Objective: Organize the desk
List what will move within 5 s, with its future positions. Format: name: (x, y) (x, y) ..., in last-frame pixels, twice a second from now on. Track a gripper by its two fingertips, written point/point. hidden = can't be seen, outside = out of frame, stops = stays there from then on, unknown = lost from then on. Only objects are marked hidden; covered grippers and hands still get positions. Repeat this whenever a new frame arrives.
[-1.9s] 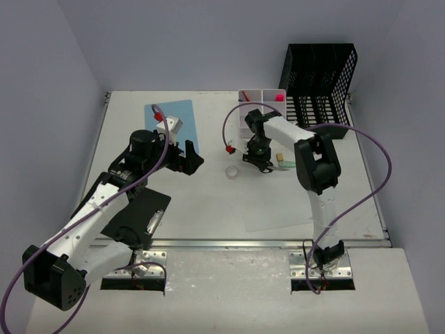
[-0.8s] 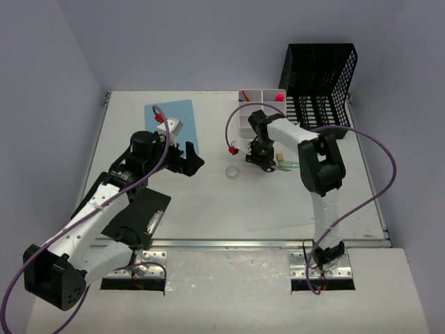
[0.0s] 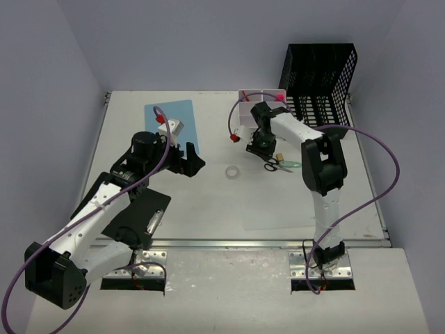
black-handled scissors: (278, 167) (278, 167) (278, 167) (278, 167) (273, 168) (262, 140) (259, 114) (260, 97) (257, 95) (254, 106) (254, 108)
robot's right gripper: (265, 161)/(267, 156) (270, 163)/(272, 159) (270, 165)/(272, 161) (269, 166)/(271, 162) (268, 165)/(268, 164) (257, 139)/(257, 138) (260, 105)/(260, 104) (263, 88)/(263, 88) (258, 86)/(259, 86) (252, 95)/(256, 95) (247, 100)/(256, 99)

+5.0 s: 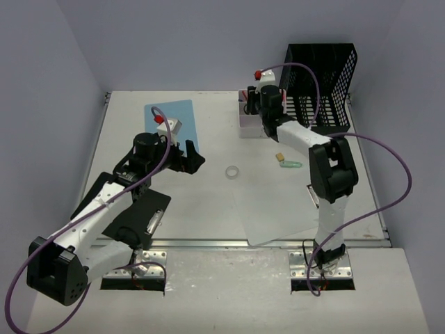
robot's left gripper: (184, 152)/(204, 160) (185, 156)/(204, 166) (186, 157)/(204, 167) (186, 158)/(205, 168) (187, 158)/(205, 168) (187, 159)/(205, 168) (187, 159)/(205, 168) (187, 159)/(205, 168) (186, 159)/(205, 168) (189, 159)/(208, 170) (218, 155)/(233, 169)
robot's right gripper: (247, 99)/(256, 98) (277, 115)/(284, 106) (285, 163)/(288, 155) (287, 162)/(289, 154) (286, 170)/(287, 163) (284, 153)/(284, 151) (274, 102)/(277, 100) (271, 98)/(274, 97) (267, 102)/(270, 101) (261, 105)/(275, 100) (279, 109)/(295, 104)

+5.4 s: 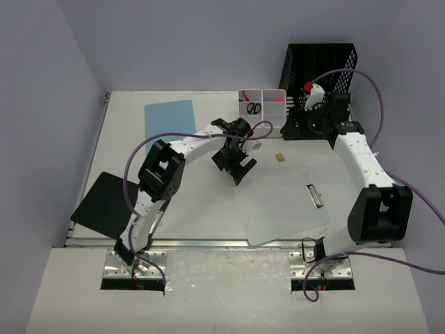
robot's left gripper: (223, 171)/(237, 184) (225, 169)/(239, 182) (230, 168)/(239, 178) (230, 172)/(236, 178) (233, 128)/(242, 133) (243, 116)/(252, 119) (244, 113)/(253, 114) (247, 114)/(256, 115) (250, 115)/(258, 116) (248, 114)/(263, 116) (206, 73)/(229, 74)
robot's right gripper: (282, 130)/(297, 127) (284, 128)/(299, 125) (284, 129)/(299, 126) (284, 130)/(299, 127) (285, 128)/(302, 125) (288, 124)/(310, 124) (289, 126)/(310, 125) (289, 127)/(310, 127) (287, 133)/(308, 132) (287, 135)/(308, 133) (275, 147)/(290, 142)

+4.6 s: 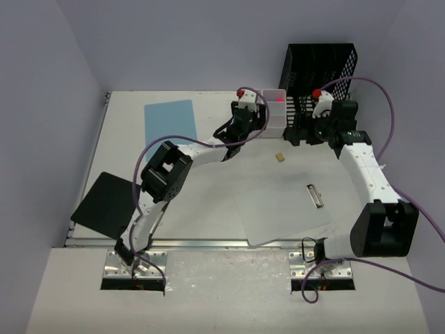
robot's left gripper: (247, 110)/(263, 112) (176, 78)/(199, 77) (177, 114)/(200, 117) (180, 116)/(202, 119) (180, 118)/(202, 121) (181, 119)/(203, 121) (181, 123)/(203, 126) (181, 124)/(203, 127) (180, 124)/(202, 126) (174, 129)/(197, 133) (174, 134)/(196, 141)
robot's right gripper: (288, 137)/(308, 134) (267, 153)/(280, 147) (272, 155)/(282, 151) (274, 163)/(283, 159) (275, 159)/(283, 156) (280, 155)/(281, 155) (279, 117)/(280, 116) (274, 122)/(275, 122) (268, 125)/(278, 119) (269, 118)/(281, 112) (306, 195)/(317, 192)

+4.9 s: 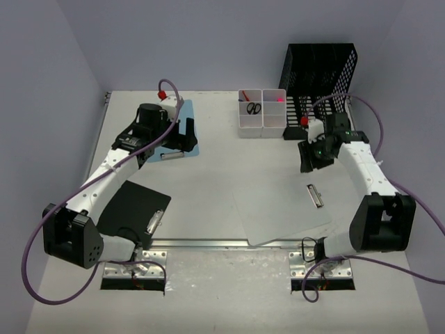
white clipboard: (281, 207) (281, 207) (281, 207) (281, 200) (266, 185) (253, 181) (246, 186) (244, 188) (244, 187) (235, 192) (230, 194)
robot's left gripper: (174, 135)/(196, 141) (174, 137)/(195, 145) (174, 138)/(195, 146) (176, 138)/(197, 147) (200, 142)/(213, 153) (226, 144)/(236, 155) (240, 140)/(247, 148) (247, 141)/(251, 147) (250, 146)/(250, 146) (233, 154)/(233, 155) (231, 157)/(231, 157)
robot's right gripper: (301, 171)/(311, 167) (311, 199)/(323, 196) (311, 197)/(321, 194) (314, 191)/(316, 190) (293, 148)/(296, 146) (272, 146)/(274, 143) (263, 149)/(265, 145) (259, 150)/(260, 146) (257, 155)/(261, 144) (273, 130)/(286, 114) (263, 158)/(267, 148)

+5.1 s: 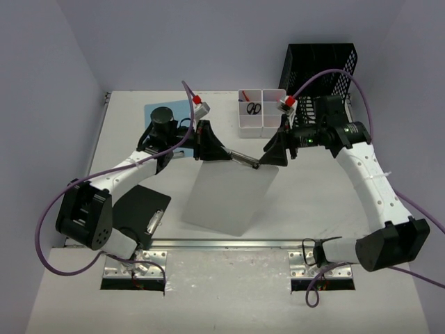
white clipboard: (229, 193) (231, 195) (232, 194) (252, 178) (291, 102) (346, 44) (370, 53) (355, 66) (348, 74) (345, 79) (341, 85)
robot's left gripper: (231, 157)/(231, 158) (233, 160)/(233, 160) (234, 158)/(234, 158) (226, 135)/(228, 153) (180, 100)/(199, 109) (179, 111)/(199, 118) (184, 113)/(202, 120) (185, 113)/(204, 120) (188, 115)/(206, 122) stops
robot's right gripper: (259, 161)/(263, 151) (253, 162)/(256, 152) (251, 164)/(252, 160) (262, 163)/(262, 163) (308, 95)/(308, 95) (360, 36)/(361, 36) (381, 46)/(381, 45) (370, 53)/(370, 53) (358, 61)/(358, 61) (354, 65)/(354, 65) (340, 67)/(364, 62)

